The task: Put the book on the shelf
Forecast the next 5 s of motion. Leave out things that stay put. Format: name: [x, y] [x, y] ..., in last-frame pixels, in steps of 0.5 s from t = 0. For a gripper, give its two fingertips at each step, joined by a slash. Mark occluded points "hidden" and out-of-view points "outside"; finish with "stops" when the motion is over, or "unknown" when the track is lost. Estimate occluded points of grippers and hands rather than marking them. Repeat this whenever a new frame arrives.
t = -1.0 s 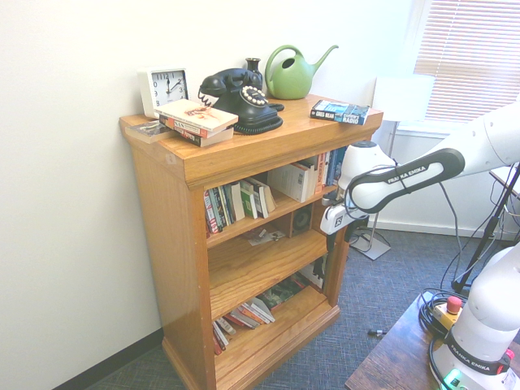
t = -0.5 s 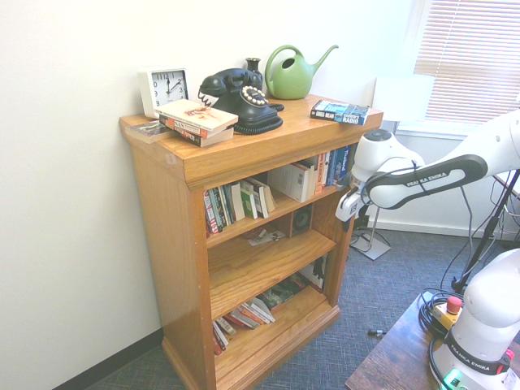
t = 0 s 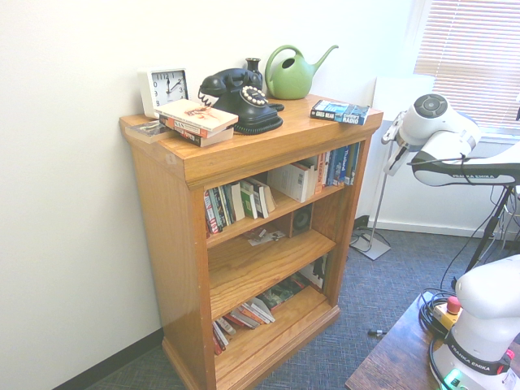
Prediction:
blue paperback book: [340, 112] [340, 112] [340, 112] [340, 112] [340, 112] [340, 112] [340, 112] [344, 115] [363, 130] [355, 159] [329, 194]
robot gripper: [392, 167]/[403, 147] [374, 130]/[380, 106] [362, 129]/[367, 105] [356, 128]/[360, 104] [351, 125]/[355, 100] [349, 122]/[352, 100] [349, 118]/[351, 105] [352, 119]/[354, 111] [369, 135]/[374, 127] [361, 165]/[366, 157] [335, 201]/[341, 193]

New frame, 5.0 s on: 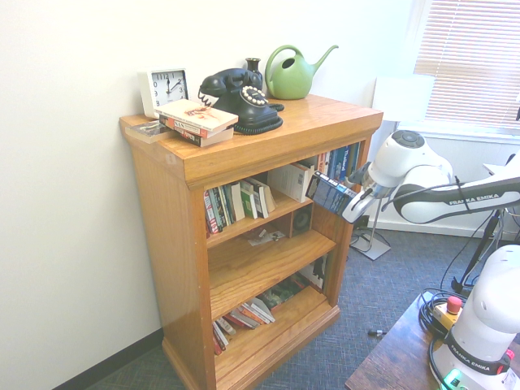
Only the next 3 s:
blue paperback book: [331, 194] [309, 194] [292, 191] [277, 188] [270, 186] [265, 184] [262, 183]
robot gripper: [337, 201]/[343, 193] [314, 200]/[319, 193] [295, 197]/[301, 190] [279, 194]/[284, 188] [272, 192]/[277, 186] [267, 191]/[273, 184] [260, 193]/[273, 179]

